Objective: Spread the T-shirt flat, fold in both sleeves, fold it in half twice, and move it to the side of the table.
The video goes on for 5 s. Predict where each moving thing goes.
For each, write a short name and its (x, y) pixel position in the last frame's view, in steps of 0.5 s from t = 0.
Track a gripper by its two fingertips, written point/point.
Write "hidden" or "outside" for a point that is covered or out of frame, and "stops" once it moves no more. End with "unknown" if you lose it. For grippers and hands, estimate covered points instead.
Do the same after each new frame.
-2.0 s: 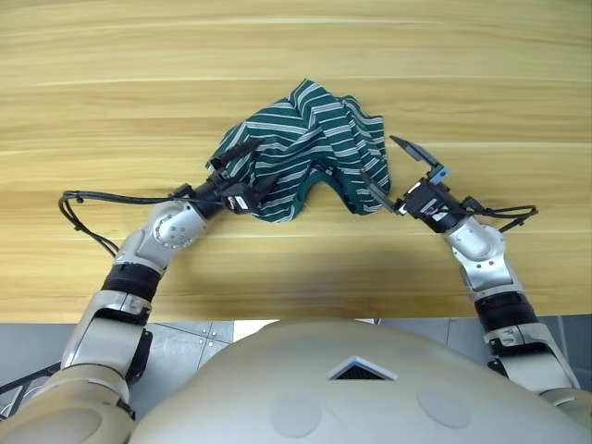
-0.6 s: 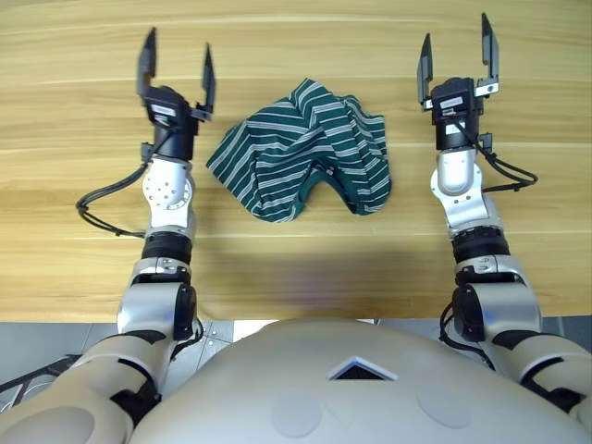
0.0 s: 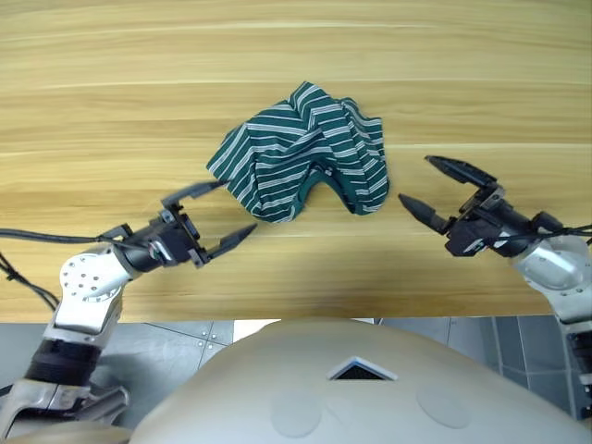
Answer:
green striped T-shirt: (304, 154) (304, 153) (303, 152) (302, 152) (302, 152) (303, 151) (303, 150) (308, 142) (316, 130) (314, 61) (304, 32)
left gripper: (229, 181)/(257, 224) (237, 181)/(254, 217) (244, 181)/(251, 211) (249, 182)/(249, 204) (251, 185)/(250, 196) (255, 184)/(254, 188) (253, 181)/(254, 185) (216, 135)/(220, 138) (156, 60)/(165, 61) outside (190, 91)/(194, 93)
right gripper: (425, 157)/(399, 194) (418, 169)/(398, 203) (411, 180)/(397, 212) (403, 184)/(392, 215) (392, 176)/(384, 208) (387, 171)/(379, 201) (386, 174)/(382, 187) (426, 129)/(421, 134) (493, 51)/(484, 56) outside (426, 52)/(417, 59)

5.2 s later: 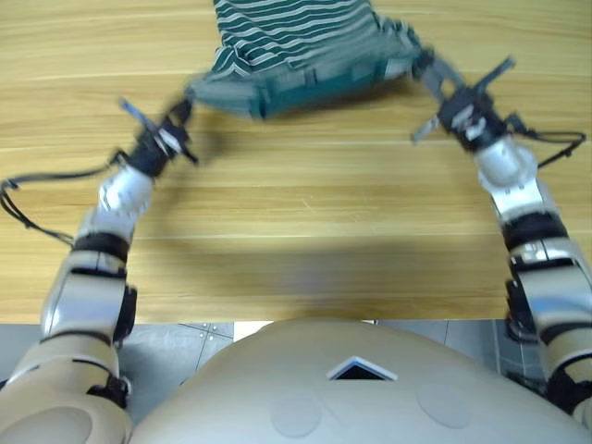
green striped T-shirt: (301, 42) (312, 120) (308, 144) (308, 146) (306, 149) (306, 150) (307, 150) (307, 146) (306, 139) (305, 132) (306, 137)
left gripper: (190, 91)/(194, 93) (203, 195)/(206, 201) (216, 199)/(219, 206) (220, 214)/(223, 221) (219, 217)/(222, 225) (228, 209)/(231, 217) (238, 209)/(240, 217) (238, 203)/(241, 209) (234, 185)/(239, 191) (231, 168)/(238, 173) (237, 180)/(243, 186)
right gripper: (426, 52)/(417, 59) (418, 179)/(414, 185) (399, 206)/(397, 213) (397, 212)/(396, 219) (399, 215)/(397, 222) (398, 214)/(396, 221) (397, 213)/(395, 219) (395, 200)/(391, 207) (390, 181)/(385, 188) (386, 161)/(379, 169) (382, 173)/(376, 182)

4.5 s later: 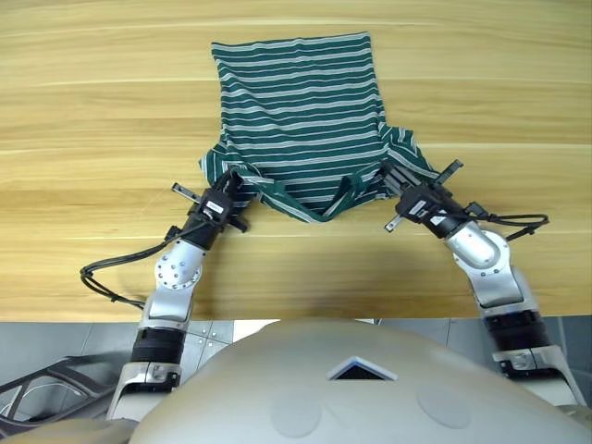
green striped T-shirt: (305, 132) (306, 137) (306, 142) (306, 144) (306, 146) (305, 147) (305, 147) (305, 147) (302, 151) (286, 158) (280, 160)
left gripper: (231, 168)/(238, 173) (237, 180)/(243, 186) (243, 192)/(248, 200) (252, 198)/(256, 210) (257, 212)/(267, 234) (237, 176)/(258, 205) (221, 156)/(244, 184) (216, 172)/(238, 197) (193, 162)/(209, 187) (162, 167)/(184, 189) (154, 154)/(180, 176)
right gripper: (386, 161)/(379, 169) (382, 173)/(376, 182) (378, 186)/(373, 194) (378, 179)/(370, 193) (370, 193)/(357, 216) (387, 144)/(360, 174) (437, 76)/(398, 107) (497, 32)/(449, 61) (452, 92)/(422, 123) (427, 120)/(405, 149) (424, 133)/(405, 158)

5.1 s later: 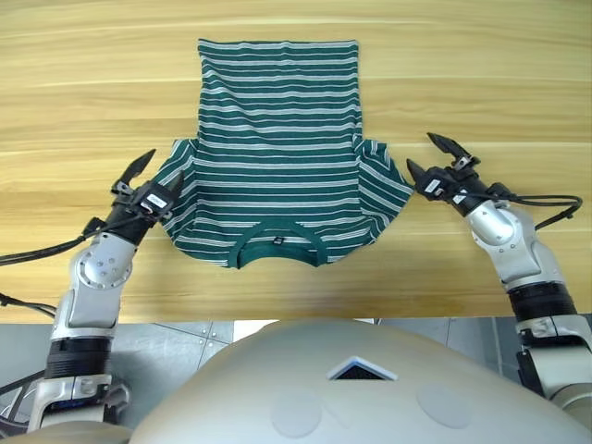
green striped T-shirt: (279, 159) (279, 159) (286, 158) (293, 158) (297, 157) (295, 153) (292, 149) (290, 146) stops
left gripper: (155, 149)/(182, 171) (139, 98)/(179, 121) (191, 93)/(219, 116) (243, 87)/(258, 111) (284, 82)/(290, 106) (279, 78)/(287, 101) (274, 74)/(284, 96) (270, 65)/(283, 88) (272, 41)/(288, 70) (274, 16)/(292, 53) (222, 82)/(244, 112)
right gripper: (426, 133)/(407, 158) (420, 150)/(400, 175) (414, 159)/(396, 185) (409, 168)/(392, 195) (402, 177)/(386, 204) (390, 182)/(374, 209) (378, 187)/(362, 215) (369, 186)/(352, 216) (366, 164)/(348, 198) (364, 141)/(344, 181) (350, 120)/(336, 157)

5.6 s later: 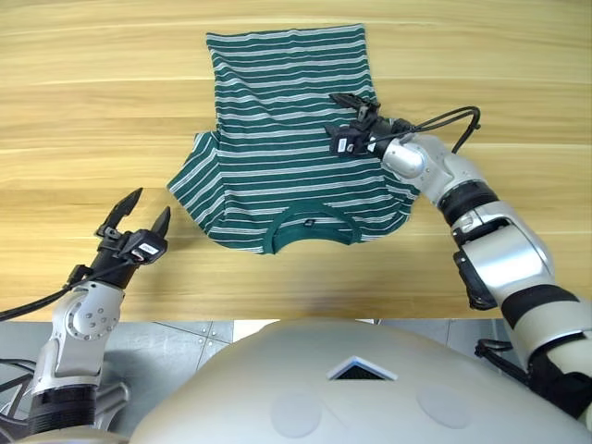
green striped T-shirt: (296, 142) (298, 142) (300, 142) (301, 142) (301, 142) (302, 142) (306, 140) (309, 139) (312, 139) (310, 141) (298, 145)
left gripper: (142, 188)/(169, 206) (156, 175)/(177, 197) (170, 163)/(184, 188) (182, 162)/(190, 183) (192, 166)/(194, 177) (193, 161)/(196, 167) (220, 154)/(223, 161) (240, 160)/(250, 173) (257, 170)/(276, 190) (260, 186)/(274, 209) (245, 191)/(259, 215)
right gripper: (329, 95)/(325, 126) (345, 72)/(331, 107) (360, 48)/(338, 88) (369, 38)/(343, 79) (373, 38)/(347, 78) (380, 43)/(354, 82) (389, 47)/(362, 85) (390, 51)/(363, 87) (388, 55)/(362, 89) (392, 45)/(365, 82) (399, 99)/(377, 132)

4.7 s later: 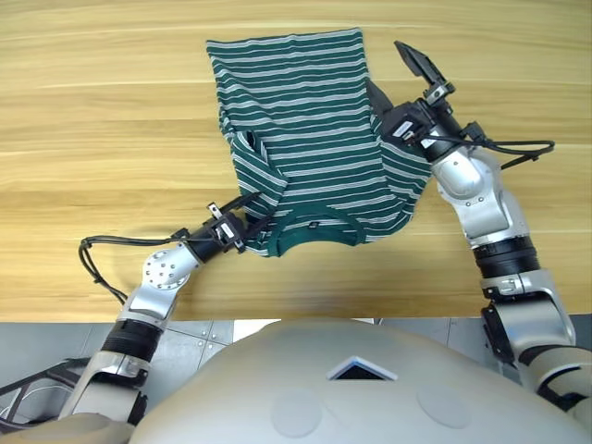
green striped T-shirt: (310, 142) (290, 147) (278, 150) (278, 150) (278, 150) (279, 148) (277, 145) (274, 143) (274, 143) (280, 145) (293, 151)
left gripper: (262, 192)/(273, 217) (235, 189)/(250, 213) (169, 149)/(197, 167) (70, 82)/(115, 90) (33, 67)/(79, 70) (43, 68)/(88, 72) (63, 77)/(105, 81) (80, 86)/(120, 90) (89, 84)/(128, 90) (90, 81)/(130, 88) (80, 76)/(120, 83)
right gripper: (394, 41)/(366, 79) (402, 138)/(385, 168) (404, 184)/(393, 210) (395, 169)/(385, 196) (387, 176)/(383, 194) (389, 170)/(387, 175) (374, 158)/(372, 162) (345, 159)/(340, 167) (346, 160)/(336, 178) (353, 163)/(339, 186) (367, 167)/(353, 190)

